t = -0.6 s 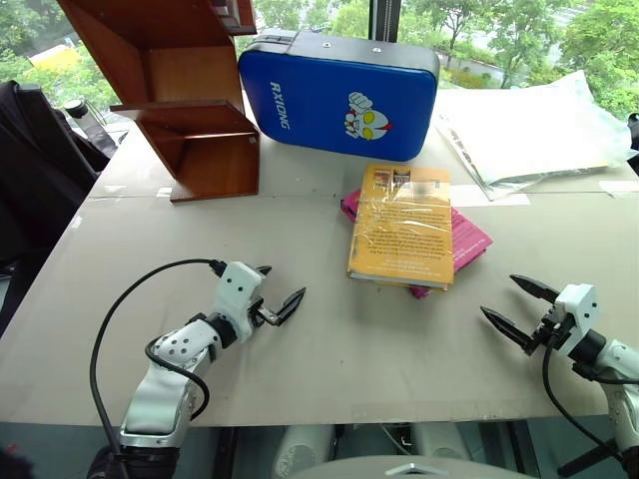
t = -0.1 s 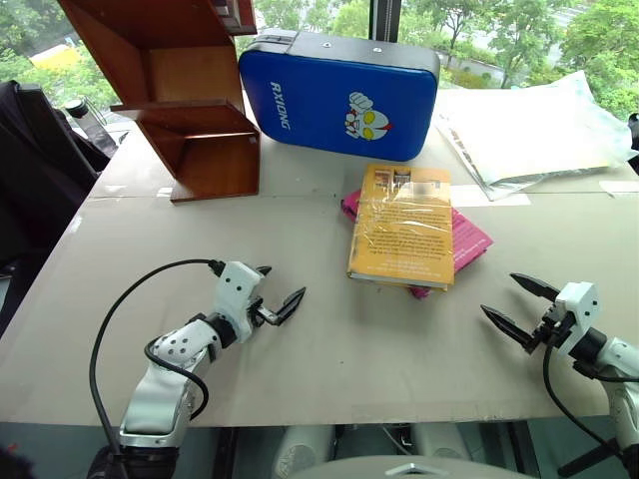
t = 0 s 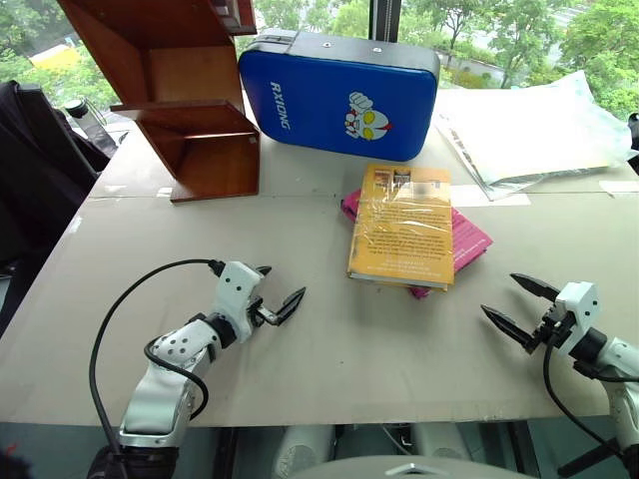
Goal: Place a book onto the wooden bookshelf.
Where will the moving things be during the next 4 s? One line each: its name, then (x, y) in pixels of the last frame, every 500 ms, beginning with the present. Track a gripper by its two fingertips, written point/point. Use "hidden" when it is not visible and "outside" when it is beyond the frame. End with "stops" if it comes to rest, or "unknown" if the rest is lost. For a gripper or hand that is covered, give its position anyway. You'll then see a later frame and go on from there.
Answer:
yellow book: (402, 226) (402, 226) (402, 226) (414, 226) (396, 129) (306, 42) (216, 46) (178, 75) (174, 87)
left gripper: (272, 267)/(306, 287) (312, 257)/(337, 267) (351, 247)/(368, 247) (375, 248)/(384, 243) (355, 169)/(362, 158) (257, 76)/(254, 61) (171, 67)/(161, 51) (135, 86)/(127, 71) (113, 98)/(91, 74)
right gripper: (480, 305)/(510, 273) (498, 301)/(524, 263) (517, 297)/(537, 252) (531, 302)/(549, 254) (538, 279)/(557, 231) (540, 222)/(548, 175) (543, 176)/(534, 134) (541, 170)/(529, 131) (538, 178)/(529, 141)

